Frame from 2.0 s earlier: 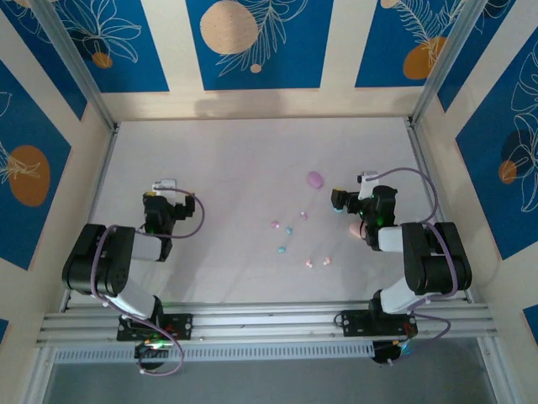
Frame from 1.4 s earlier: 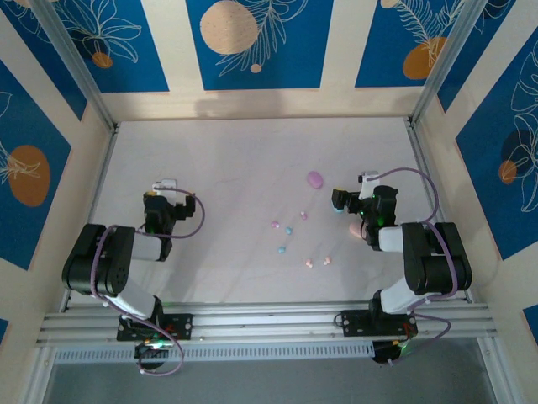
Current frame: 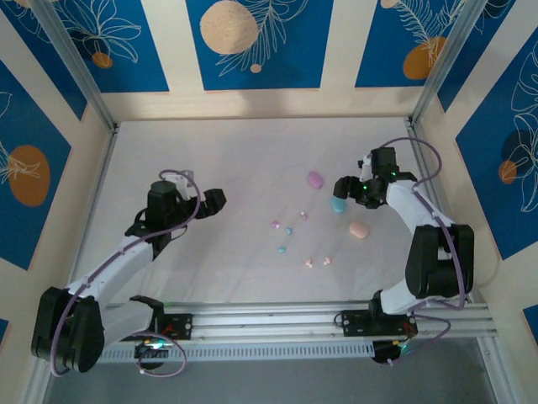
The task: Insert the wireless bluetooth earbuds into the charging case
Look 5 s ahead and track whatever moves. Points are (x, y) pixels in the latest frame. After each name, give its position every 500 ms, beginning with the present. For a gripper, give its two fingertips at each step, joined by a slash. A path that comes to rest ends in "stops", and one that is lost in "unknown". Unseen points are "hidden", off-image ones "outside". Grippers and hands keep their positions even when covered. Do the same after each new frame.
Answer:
blue charging case: (338, 204) (338, 204) (338, 204) (325, 193) (311, 182) (292, 199) (291, 200) (289, 201) (287, 200) (285, 196) (287, 192)
robot's left gripper: (201, 198)/(223, 193) (211, 201)/(233, 198) (210, 202)/(233, 199) (208, 201)/(231, 197) (222, 189)/(238, 186) (271, 183)/(283, 187) (284, 199)/(292, 201) (284, 198)/(293, 199) (286, 196)/(290, 196) (282, 190)/(284, 187) (283, 187)/(284, 184)
robot's right gripper: (337, 192)/(357, 198) (330, 199)/(350, 200) (330, 203)/(347, 202) (330, 207)/(342, 206) (311, 189)/(321, 185) (287, 207)/(293, 195) (284, 208)/(290, 195) (283, 209)/(289, 197) (284, 211)/(294, 193) (291, 209)/(299, 189) (286, 200)/(291, 184)

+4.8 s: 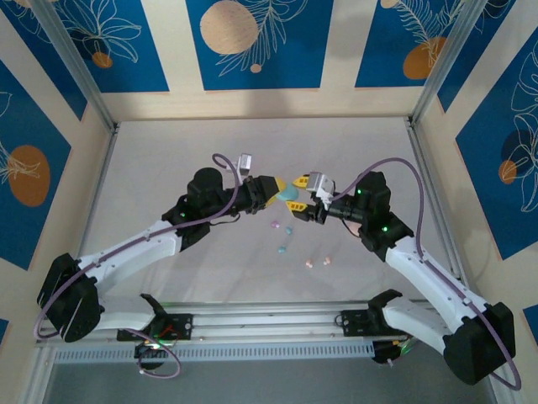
blue charging case: (287, 192) (287, 191) (288, 191) (285, 189) (283, 191) (280, 196) (278, 199) stops
robot's left gripper: (283, 188)/(284, 185) (283, 187)/(285, 184) (284, 186)/(285, 183) (279, 191)/(287, 186) (261, 191)/(270, 212) (274, 194)/(279, 212) (277, 198)/(280, 211) (278, 199)/(280, 210) (278, 200)/(280, 210) (278, 205)/(279, 215) (276, 205)/(278, 215)
robot's right gripper: (286, 202)/(292, 185) (287, 200)/(292, 184) (288, 199)/(293, 184) (287, 198)/(290, 186) (287, 202)/(287, 193) (284, 208)/(283, 198) (283, 208)/(282, 198) (284, 209)/(283, 198) (284, 209)/(284, 195) (284, 195)/(287, 182) (282, 193)/(284, 187)

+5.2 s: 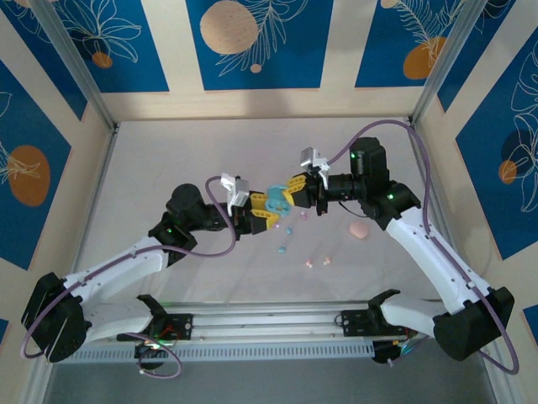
blue charging case: (277, 201) (278, 204) (276, 200) (274, 200) (274, 199) (274, 199) (275, 199) (275, 199) (274, 199) (267, 201) (254, 194)
robot's left gripper: (277, 206)/(278, 215) (277, 205)/(279, 219) (277, 201)/(281, 221) (276, 197)/(281, 214) (276, 199)/(281, 216) (277, 199)/(281, 217) (278, 198)/(282, 215) (279, 201)/(282, 216) (279, 202)/(282, 214) (275, 204)/(279, 213) (258, 198)/(263, 208)
robot's right gripper: (283, 193)/(283, 190) (283, 194)/(283, 192) (280, 191)/(280, 189) (279, 191)/(279, 188) (279, 191)/(279, 188) (279, 191)/(279, 188) (279, 191)/(280, 188) (279, 191)/(279, 188) (279, 190)/(280, 188) (286, 185)/(297, 171) (310, 211)/(317, 214)

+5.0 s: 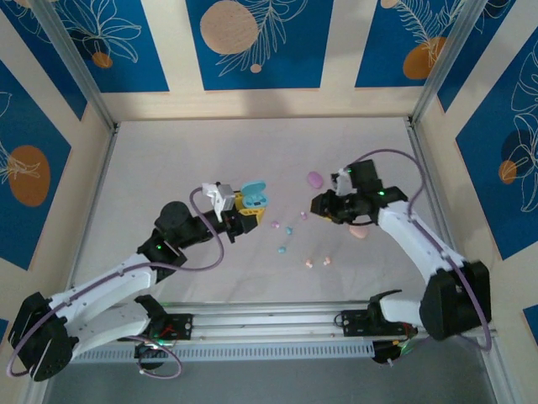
blue charging case: (254, 194) (244, 194) stops
robot's left gripper: (258, 198)/(264, 208) (249, 198)/(255, 207) stops
robot's right gripper: (311, 210)/(318, 213) (287, 230)/(295, 231) (276, 241)/(286, 240) (269, 238)/(279, 236) (273, 245)/(282, 243) (277, 251)/(286, 250) stops

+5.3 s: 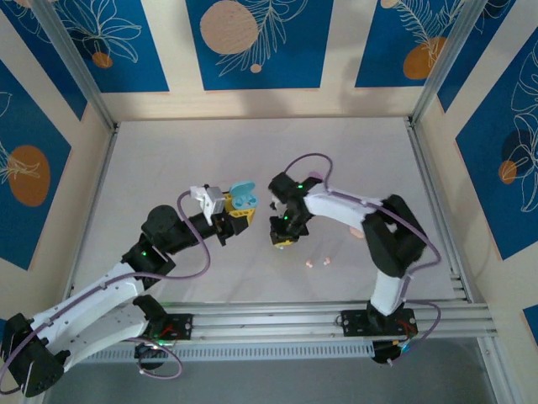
blue charging case: (244, 195) (246, 197) (250, 200) (256, 205) (260, 203) (260, 202) stops
blue earbud: (281, 247) (278, 214) (281, 211) (277, 207) (270, 204) stops
robot's left gripper: (247, 199)/(254, 208) (249, 200)/(255, 210) (251, 203)/(258, 213) (258, 207)/(263, 218) (262, 204)/(267, 215) (263, 203)/(268, 214) stops
robot's right gripper: (277, 243)/(281, 243) (276, 208)/(277, 210) (279, 206)/(279, 207) (276, 201)/(276, 203) (267, 197)/(268, 200) (266, 200)/(267, 202) (268, 200)/(269, 202) (269, 201)/(271, 202) (268, 201)/(271, 202) (271, 195)/(276, 197) (274, 197)/(277, 197)

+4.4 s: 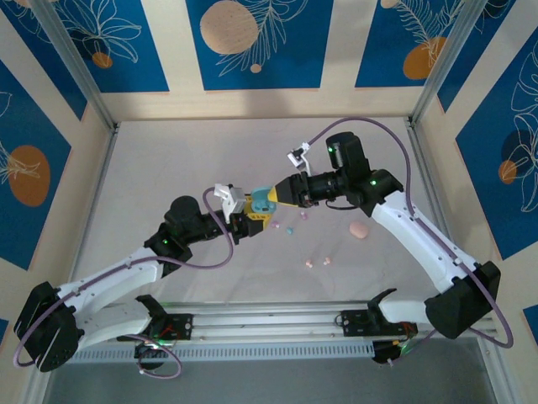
blue charging case: (263, 200) (263, 200) (263, 200) (259, 197) (253, 196) stops
blue earbud: (269, 205) (269, 204) (269, 203) (265, 200) (260, 199) stops
blue earbud: (289, 231) (289, 231) (289, 231) (289, 231) (289, 231) (289, 231) (289, 233) (288, 235) (288, 238) (286, 244) (284, 249)
robot's left gripper: (267, 204)/(271, 214) (267, 202)/(271, 212) (267, 202)/(271, 213) (264, 200)/(269, 211) (255, 197)/(260, 208) stops
robot's right gripper: (269, 197)/(274, 199) (275, 196)/(278, 197) (272, 199)/(274, 200) (291, 187)/(296, 188) (291, 219)/(300, 221) (283, 224)/(294, 224) (280, 221)/(289, 221) (287, 236)/(295, 236) (282, 222)/(291, 223) (281, 228)/(289, 228) (281, 243)/(288, 243)

